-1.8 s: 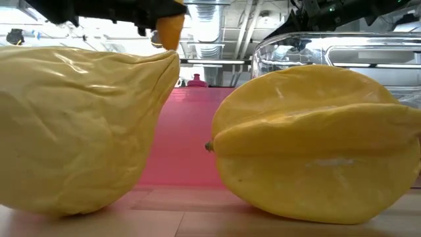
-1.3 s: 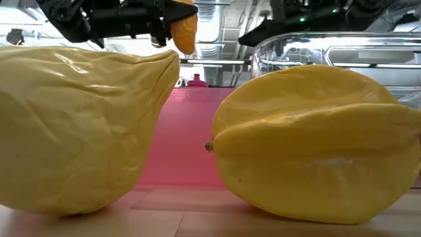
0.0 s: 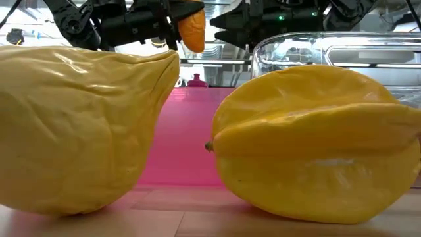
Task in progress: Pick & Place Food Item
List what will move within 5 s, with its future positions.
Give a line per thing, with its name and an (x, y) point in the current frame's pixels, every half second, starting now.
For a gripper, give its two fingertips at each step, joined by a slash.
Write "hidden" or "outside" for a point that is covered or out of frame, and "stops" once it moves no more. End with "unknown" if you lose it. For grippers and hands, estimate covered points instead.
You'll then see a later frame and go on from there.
orange bread roll: (191, 22) (200, 19) (208, 17) (212, 18) (212, 21) (212, 22) (212, 22) (212, 20) (213, 24) (242, 36) (272, 49)
robot's left gripper: (203, 15)/(202, 5) (209, 11)/outside (226, 18)/(226, 8) (223, 10)/(223, 0) (224, 15)/(224, 4) (224, 16)/(224, 5) (224, 15)/(224, 4) (224, 17)/(224, 2) (218, 20)/(219, 0) (192, 21)/(191, 5) (181, 11)/outside
robot's right gripper: (212, 23)/(216, 35) (212, 19)/(214, 33) (212, 18)/(214, 33) (213, 24)/(214, 36) (213, 25)/(214, 34) (213, 26)/(214, 33) (213, 26)/(214, 33) (213, 26)/(214, 33) (214, 28)/(215, 35) (237, 44)/(238, 52) (276, 56)/(276, 69)

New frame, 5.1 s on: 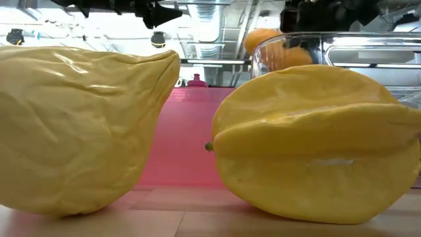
orange bread roll: (278, 51) (275, 76) hidden hidden hidden hidden hidden hidden hidden hidden hidden
robot's left gripper: (181, 12)/outside (182, 12)/outside (182, 12)/outside (182, 12)/outside (182, 11)/outside (180, 23)/(178, 5) (134, 86)/(139, 81) (109, 112)/(110, 115) (110, 125)/(111, 128) (114, 134)/(116, 136) (112, 137)/(115, 139)
robot's right gripper: (283, 50)/(282, 65) (300, 53)/(295, 79) (292, 58)/(285, 81) (259, 48)/(253, 61) (245, 27)/(243, 38) stops

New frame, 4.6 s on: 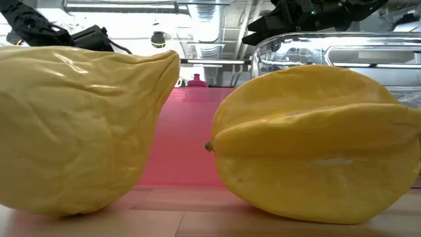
small red pomegranate: hidden hidden hidden hidden hidden hidden (161, 53) (166, 37) (167, 32) stops
robot's left gripper: (113, 136)/(115, 138) (112, 137)/(114, 140) (112, 138)/(113, 139) (112, 138)/(113, 139) (125, 126)/(125, 125) (142, 100)/(142, 95) (161, 54)/(162, 44) (165, 38)/(165, 23) stops
robot's right gripper: (248, 28)/(243, 39) (248, 27)/(243, 39) (248, 28)/(243, 39) (248, 28)/(243, 39) (247, 26)/(243, 38) (247, 26)/(242, 38) (243, 23)/(240, 32) (219, 23)/(220, 24) (190, 20)/(196, 19) (166, 27)/(173, 25) (164, 29)/(170, 28)

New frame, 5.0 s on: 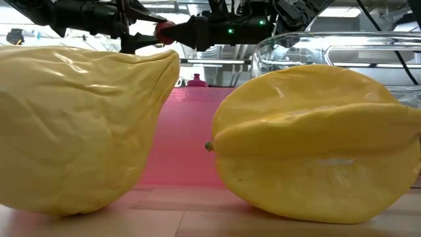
small red pomegranate: (166, 33) (168, 35) (196, 31) (249, 41) (289, 58) hidden hidden hidden hidden hidden hidden
robot's left gripper: (165, 38)/(166, 23) (165, 41)/(165, 24) (164, 42)/(165, 31) (163, 46)/(165, 39) stops
robot's right gripper: (164, 29)/(170, 28) (167, 32)/(170, 31) (195, 29)/(196, 29) (247, 37)/(246, 43) (287, 58)/(281, 68) (291, 85)/(281, 96) (293, 55)/(280, 71) (278, 23)/(272, 29) (269, 42)/(268, 42) (263, 42)/(263, 42) (263, 41)/(263, 42)

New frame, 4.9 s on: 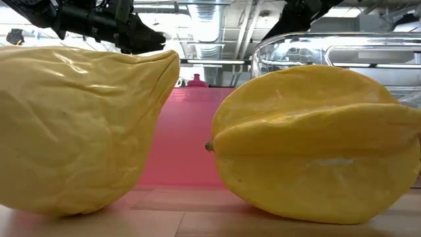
robot's left gripper: (163, 46)/(165, 40) (163, 46)/(165, 40) (163, 46)/(165, 40) (163, 46)/(165, 40) (163, 46)/(165, 40) (163, 46)/(165, 40) (160, 59)/(161, 51) (103, 115)/(109, 110) (85, 134)/(90, 133) (87, 140)/(90, 140) (90, 140)/(91, 140)
robot's right gripper: (263, 42)/(263, 42) (263, 42)/(263, 42) (261, 39)/(261, 39) (248, 38)/(247, 38) (244, 39)/(244, 40) (245, 45)/(245, 45) (249, 54)/(249, 54) stops

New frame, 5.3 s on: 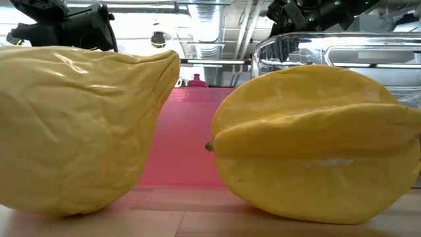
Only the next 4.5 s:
robot's left gripper: (90, 140)/(90, 140) (86, 140)/(86, 140) (86, 146)/(86, 146) (79, 158)/(79, 158) (80, 133)/(80, 133) (86, 118)/(86, 118) (94, 118)/(97, 112) (97, 118)/(104, 106) (103, 114)/(114, 101) (103, 115)/(114, 102)

